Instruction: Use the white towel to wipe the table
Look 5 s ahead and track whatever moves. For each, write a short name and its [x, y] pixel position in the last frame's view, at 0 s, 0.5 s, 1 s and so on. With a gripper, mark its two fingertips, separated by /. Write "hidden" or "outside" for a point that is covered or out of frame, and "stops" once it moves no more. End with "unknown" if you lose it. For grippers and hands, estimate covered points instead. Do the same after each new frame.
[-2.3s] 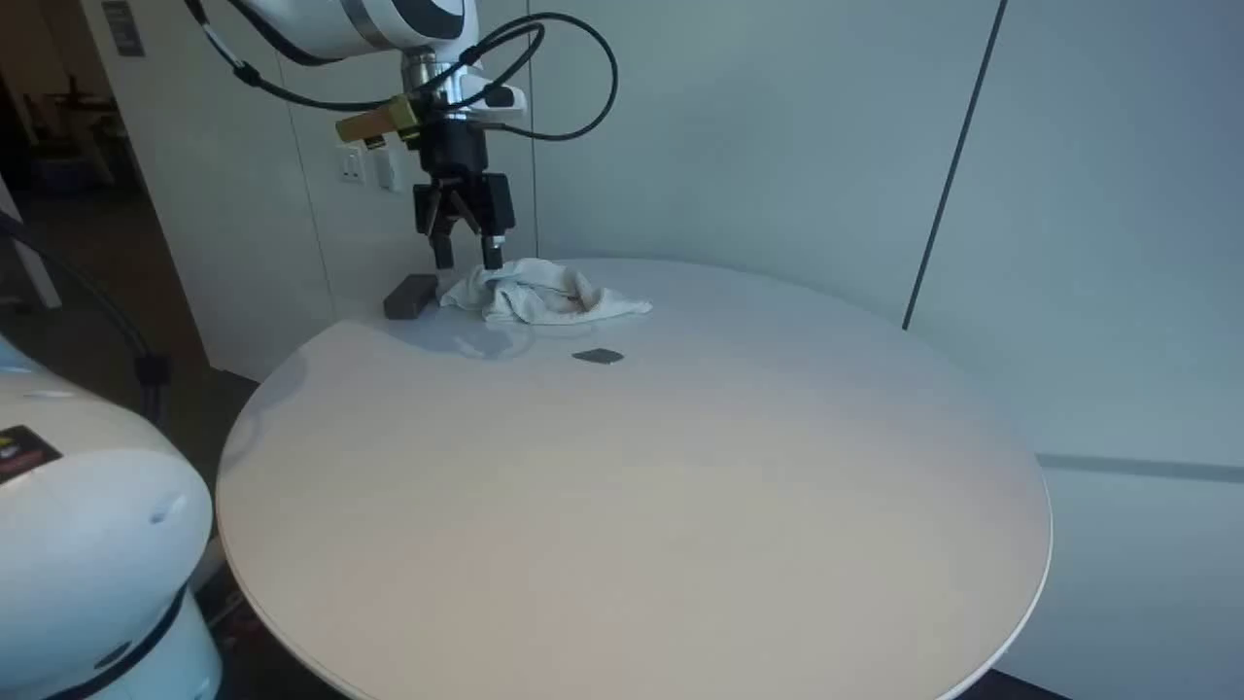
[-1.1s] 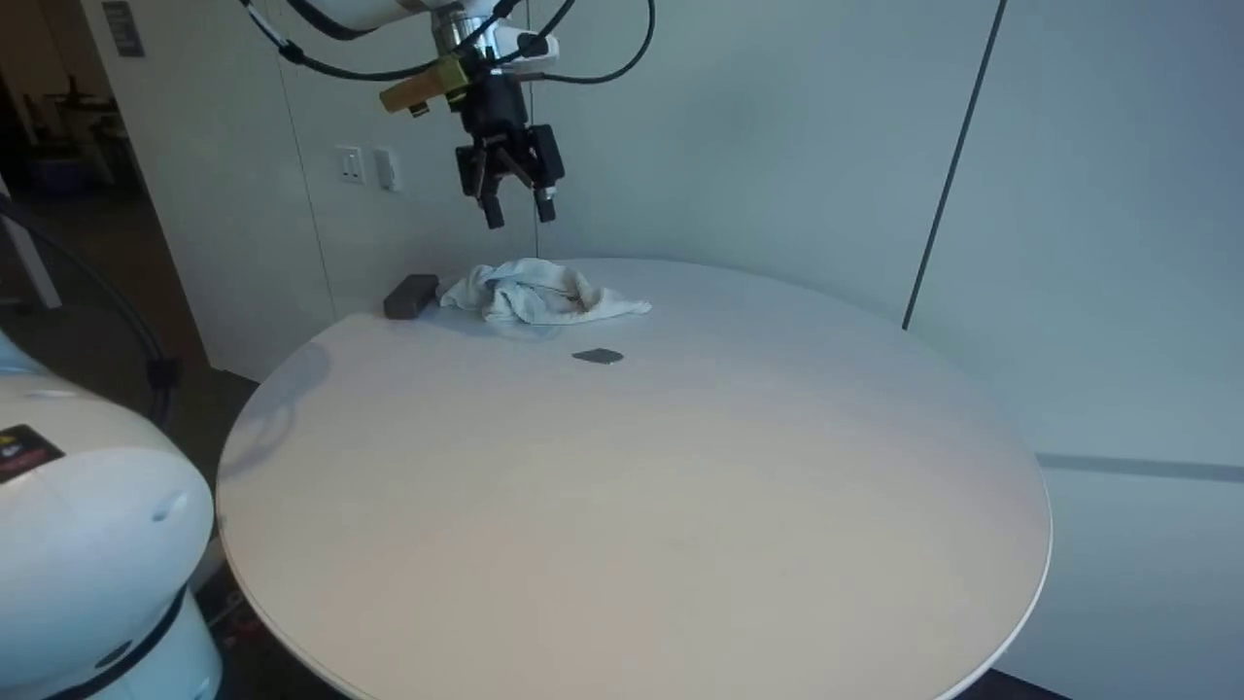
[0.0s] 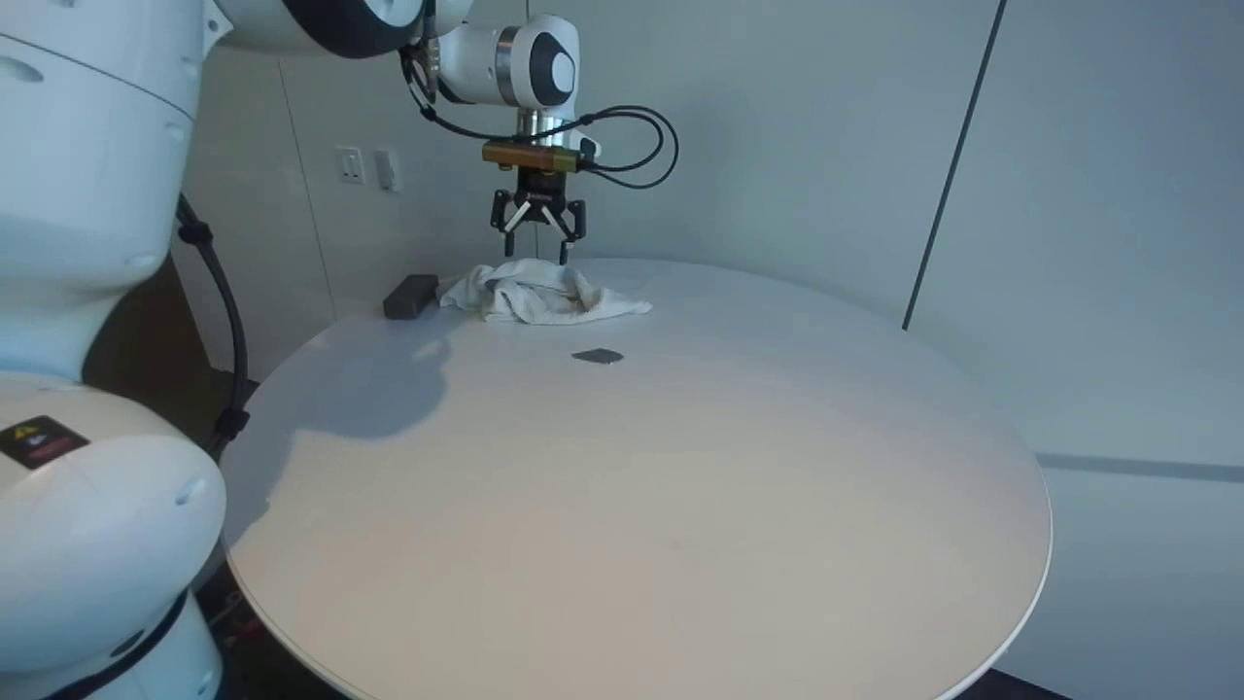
white towel: [538, 294] [540, 296] [550, 300] [556, 314] [553, 329] [563, 331] [590, 348] [591, 373] [587, 387] [622, 342] [613, 318]
gripper: [562, 263]/[512, 256] [559, 299]/[512, 291] [553, 298]/[533, 293] [554, 314]/[545, 311] [536, 330]/[530, 326] [550, 320]/[545, 318] [578, 342]/[574, 341] [588, 359]/[587, 357] [584, 370]/[586, 369] [641, 305]/[640, 305] [606, 313]/[604, 311]

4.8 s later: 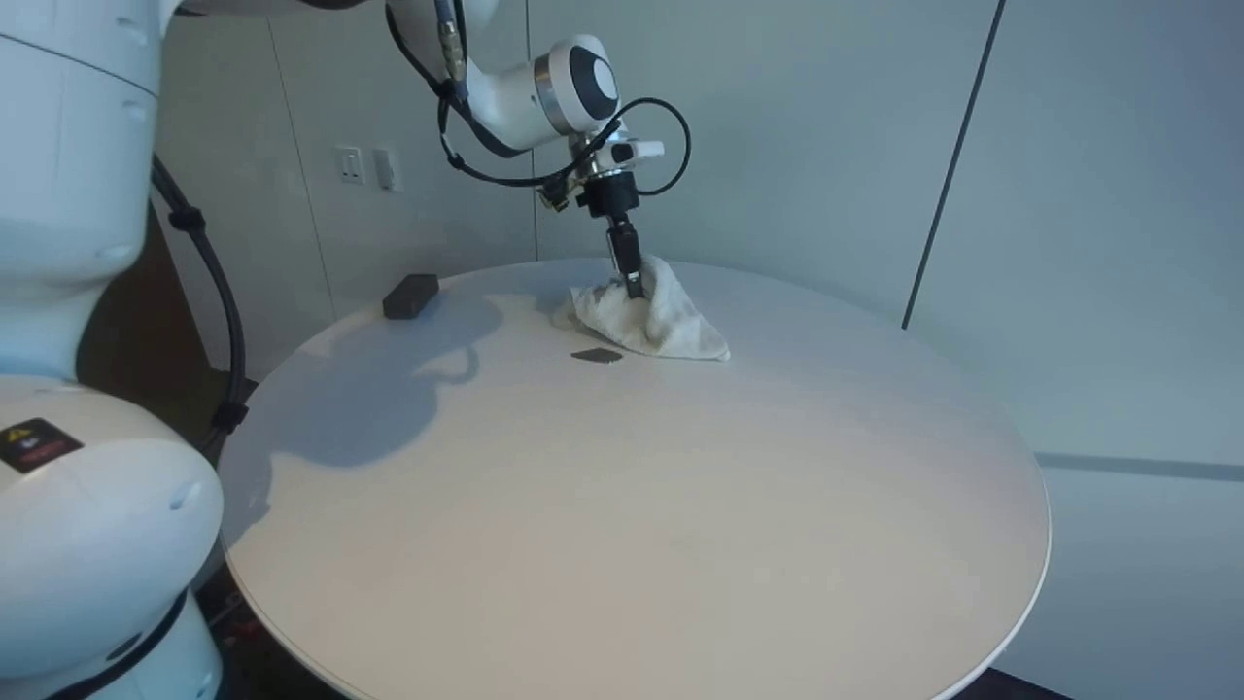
white towel: [643, 315] [572, 324] [550, 342] [577, 418] [604, 494] [590, 341] [585, 305] [632, 341] [573, 344] [571, 365] [627, 363]
gripper: [638, 297]/[635, 296] [561, 318]/[560, 315] [537, 342]/[538, 339] [526, 376]/[533, 373] [587, 449]/[600, 444] [576, 305]/[584, 302] [575, 281]/[575, 279] [625, 331]/[622, 330] [561, 336]/[558, 335] [529, 354]/[529, 354] [630, 354]/[631, 356]

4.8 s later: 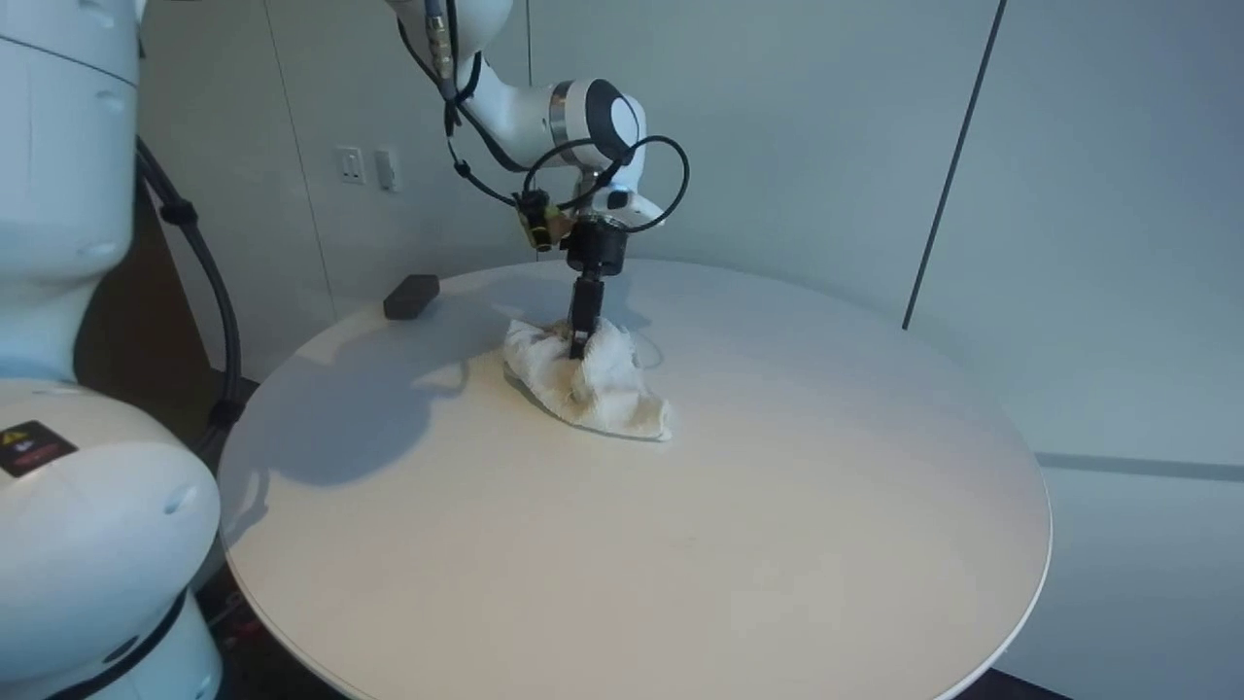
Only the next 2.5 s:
white towel: [587, 381] [653, 335] [587, 288] [547, 275] [543, 289] [544, 290]
gripper: [577, 363]/[578, 365] [652, 297]/[652, 298] [570, 240]/[568, 240] [533, 254]/[523, 247] [538, 256]/[514, 242] [539, 254]/[514, 240]

